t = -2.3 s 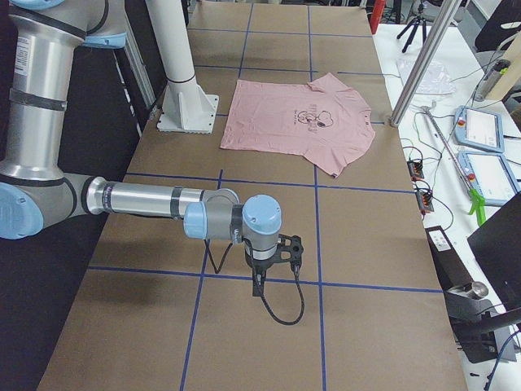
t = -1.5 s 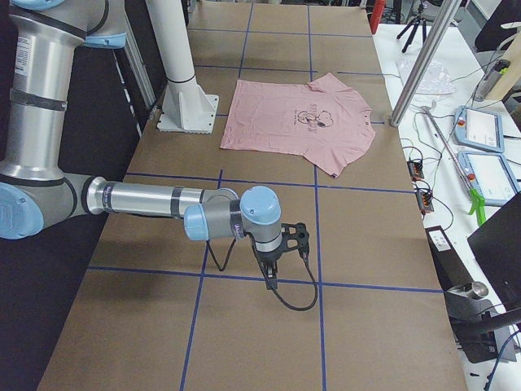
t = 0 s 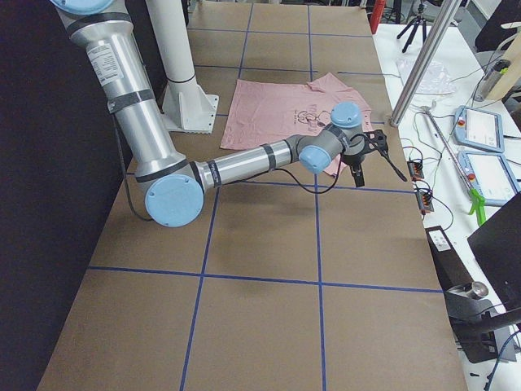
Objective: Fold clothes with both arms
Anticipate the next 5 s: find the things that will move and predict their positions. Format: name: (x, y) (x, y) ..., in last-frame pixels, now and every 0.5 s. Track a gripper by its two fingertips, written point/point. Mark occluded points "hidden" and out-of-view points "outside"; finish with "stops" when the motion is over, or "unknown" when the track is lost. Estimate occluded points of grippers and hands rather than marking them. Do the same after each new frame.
robot's left gripper: outside outside/(333, 7) outside/(333, 7) stops
robot's right gripper: (353, 165)/(359, 185) (341, 158)/(345, 175) (335, 166)/(337, 178) (333, 169)/(335, 179) (334, 171)/(335, 179) (334, 175)/(334, 176) (335, 172)/(335, 172) (335, 149)/(335, 149) (336, 133)/(336, 133) (333, 131)/(333, 132) (339, 118)/(340, 128)

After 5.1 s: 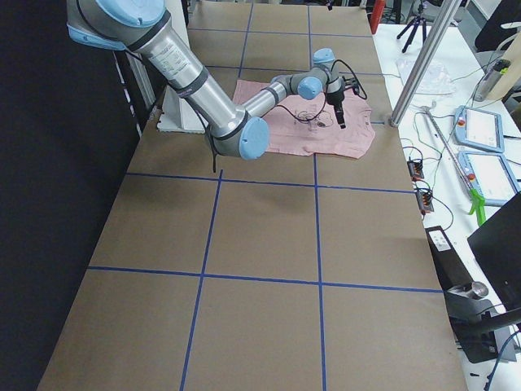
robot's left gripper: (339, 6)/(331, 13) (338, 28)/(333, 34) (333, 56)/(333, 61) (328, 72)/(329, 77) (328, 75)/(328, 79) (328, 76)/(328, 78) (330, 75)/(330, 75) (332, 78)/(332, 78) (333, 88)/(333, 88) (334, 88)/(334, 92) (318, 75)/(317, 83)
robot's right gripper: (341, 117)/(343, 128) (353, 127)/(360, 142) (353, 142)/(361, 159) (352, 145)/(360, 162) (352, 146)/(360, 163) (351, 147)/(360, 164) (351, 147)/(359, 164) (351, 147)/(359, 164) (351, 147)/(359, 164) (351, 144)/(359, 161) (330, 127)/(333, 144)

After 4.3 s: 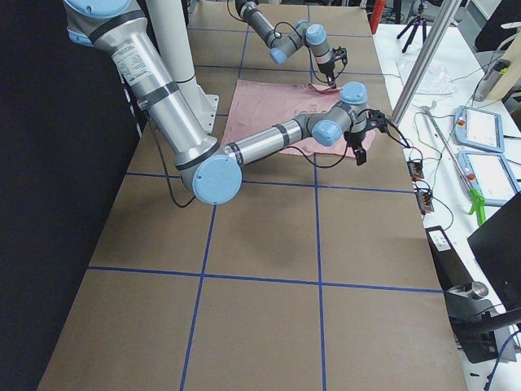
robot's left gripper: (334, 89)/(334, 91) (327, 81)/(326, 89) (303, 72)/(300, 78) (268, 73)/(266, 78) (248, 80)/(248, 85) (242, 81)/(242, 86) (241, 82)/(240, 87) stops
robot's right gripper: (351, 147)/(359, 164) (345, 135)/(351, 152) (299, 122)/(299, 139) (249, 118)/(243, 133) (235, 120)/(230, 132) (235, 120)/(229, 132) (235, 120)/(229, 132) (235, 120)/(229, 132) (235, 120)/(229, 133) (235, 123)/(229, 135) (232, 134)/(227, 143)

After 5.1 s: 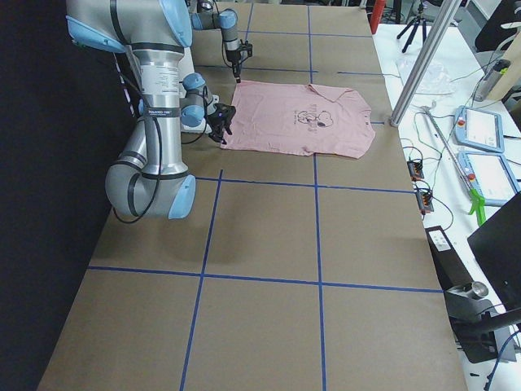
pink t-shirt: (299, 119) (299, 119) (299, 119) (299, 119) (299, 119) (299, 119) (299, 119) (297, 117) (292, 114) (285, 112) (290, 112)
robot's left gripper: (239, 85)/(239, 85) (239, 85)/(239, 85) (239, 85)/(239, 85) (239, 85)/(239, 85) (239, 85)/(239, 85) (239, 85)/(239, 85) (239, 85)/(239, 85) (235, 76)/(234, 76) (227, 43)/(227, 43) (248, 49)/(248, 49) (281, 56)/(281, 57)
robot's right gripper: (231, 135)/(226, 144) (226, 141)/(221, 150) (224, 144)/(220, 153) (224, 144)/(219, 151) (223, 144)/(219, 151) (224, 145)/(220, 151) (224, 147)/(224, 147) (228, 134)/(227, 134) (218, 101)/(218, 102) (236, 99)/(236, 99) (284, 113)/(284, 113)

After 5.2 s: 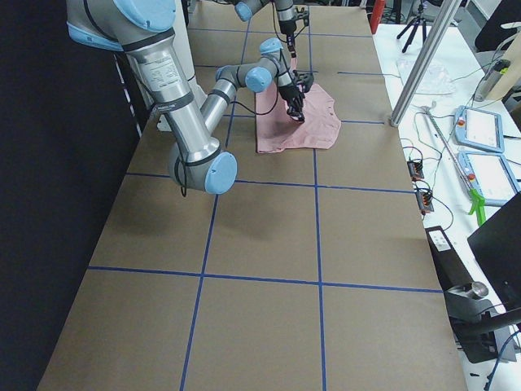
pink t-shirt: (294, 112) (298, 114) (302, 116) (302, 116) (302, 116) (302, 116) (302, 116) (305, 112) (312, 104) (319, 95) (324, 90)
robot's left gripper: (294, 59)/(294, 59) (312, 69)/(312, 70) (320, 76)/(320, 78) (320, 66)/(317, 75) (295, 65)/(293, 72) (274, 79)/(273, 84) (269, 83)/(269, 87) (268, 83)/(268, 83) (289, 70)/(289, 70) (327, 65)/(327, 65) (351, 62)/(351, 62)
robot's right gripper: (302, 121)/(302, 121) (324, 132)/(324, 132) (338, 142)/(338, 146) (339, 133)/(339, 146) (335, 131)/(336, 145) stops

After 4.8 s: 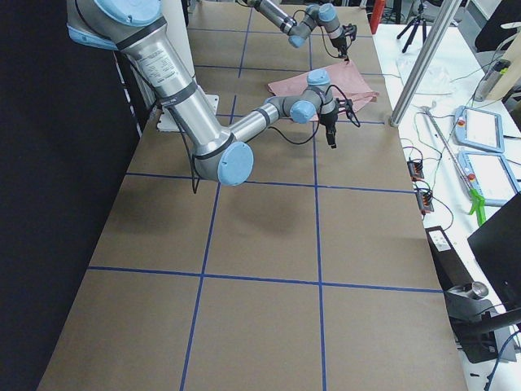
pink t-shirt: (323, 90) (326, 91) (326, 92) (326, 92) (326, 92) (326, 92) (326, 92) (326, 93) (326, 93) (314, 102) (302, 111)
robot's left gripper: (347, 63)/(347, 63) (353, 60)/(352, 64) (352, 53)/(348, 63) stops
robot's right gripper: (334, 133)/(334, 148) (334, 128)/(334, 142) (328, 112)/(325, 123) (320, 108)/(318, 115) (312, 110)/(311, 116) (311, 112)/(310, 117) (311, 114)/(310, 118) (311, 115)/(310, 119) (310, 116)/(310, 116) (303, 116)/(303, 116) (270, 123)/(270, 123)

